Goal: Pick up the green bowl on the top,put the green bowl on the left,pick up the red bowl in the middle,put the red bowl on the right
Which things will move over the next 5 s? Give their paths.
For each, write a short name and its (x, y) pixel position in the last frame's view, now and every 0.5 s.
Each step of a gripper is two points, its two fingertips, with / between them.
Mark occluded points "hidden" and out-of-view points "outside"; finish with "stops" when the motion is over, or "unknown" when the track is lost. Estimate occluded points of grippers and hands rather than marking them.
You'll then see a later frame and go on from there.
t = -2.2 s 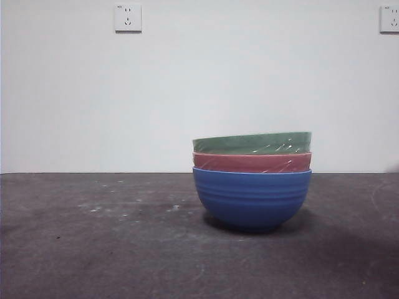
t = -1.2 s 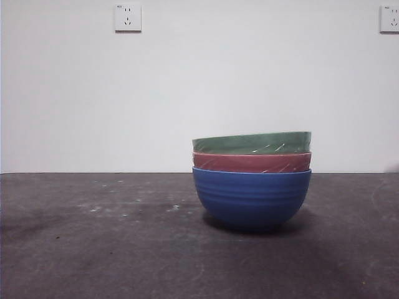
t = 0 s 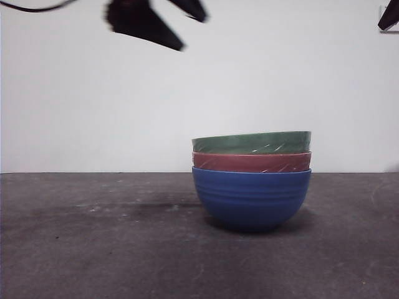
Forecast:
green bowl: (252, 166) (252, 166) (245, 164) (219, 84) (108, 92) (67, 174) (66, 195) stops
red bowl: (252, 183) (252, 183) (244, 182) (244, 182) (245, 183) (245, 183) (245, 183) (245, 183) (245, 183) (248, 160) (244, 125)
blue bowl: (252, 197) (252, 197) (245, 196) stops
left gripper: (205, 19)/(183, 48) (267, 117)/(243, 123) (260, 142)/(253, 140) (237, 49)/(234, 48) (134, 62)/(131, 60) (96, 155)/(93, 152) outside outside outside outside outside
right gripper: (379, 26)/(383, 29) (379, 26)/(383, 29) (379, 26)/(383, 29) (379, 26)/(383, 29) (379, 26)/(383, 29) (376, 34)/(380, 37) (303, 58)/(315, 65) (211, 86)/(232, 97) (206, 153)/(225, 150) (214, 139)/(226, 135) (212, 96)/(217, 95)

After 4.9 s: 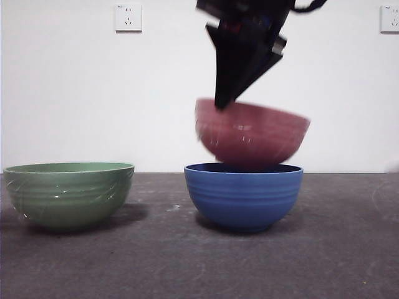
red bowl: (251, 134) (194, 69) (149, 178) (148, 218) stops
right gripper: (220, 108)/(224, 107) (157, 19)/(163, 18) (100, 148)/(109, 143) (110, 129)/(128, 130) outside outside (376, 18)/(379, 23) (378, 20)/(381, 26) stops

